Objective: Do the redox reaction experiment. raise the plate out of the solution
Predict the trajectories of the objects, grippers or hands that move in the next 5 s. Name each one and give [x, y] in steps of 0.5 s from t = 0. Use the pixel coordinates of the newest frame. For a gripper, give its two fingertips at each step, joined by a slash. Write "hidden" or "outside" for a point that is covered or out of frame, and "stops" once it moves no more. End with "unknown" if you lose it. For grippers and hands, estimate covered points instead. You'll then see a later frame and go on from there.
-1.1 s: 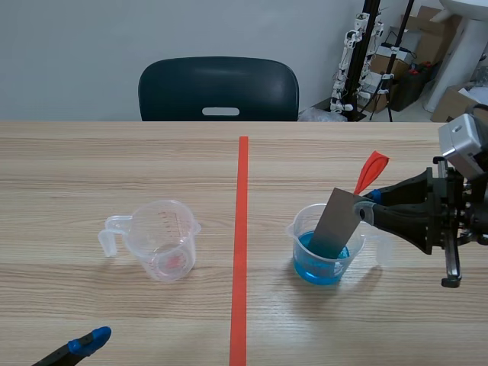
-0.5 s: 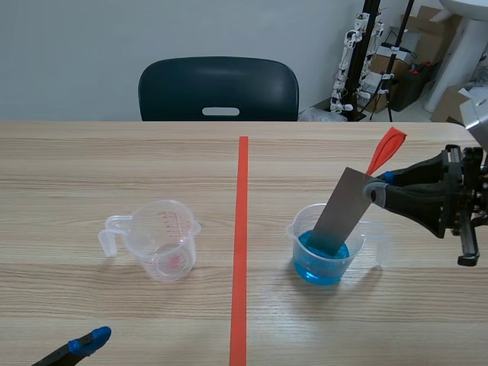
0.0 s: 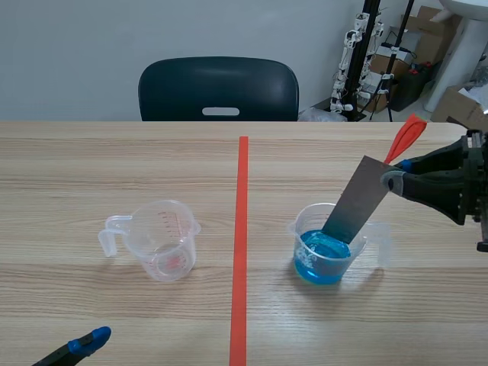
metal plate with red loop: [358, 199] [352, 212] [346, 214] [346, 211] [349, 190] [358, 159] [366, 133] [371, 121] [375, 112] stops
robot's left gripper: [107, 343]/outside [107, 343]/outside outside outside outside [18, 151]/[18, 151] [119, 149]/[119, 149] [206, 142]/[206, 142] [259, 161]/[259, 161] [277, 183]/[277, 183] [280, 187]/[280, 187]
robot's right gripper: [391, 177]/[391, 177] [379, 190]/[379, 189] [372, 185]/[372, 185] [367, 177]/[367, 176] [367, 170]/[367, 170] [392, 124]/[392, 123] [400, 106]/[400, 106] [407, 87]/[407, 87] [414, 66]/[414, 66] [418, 66]/[418, 65] [418, 66]/[418, 66]

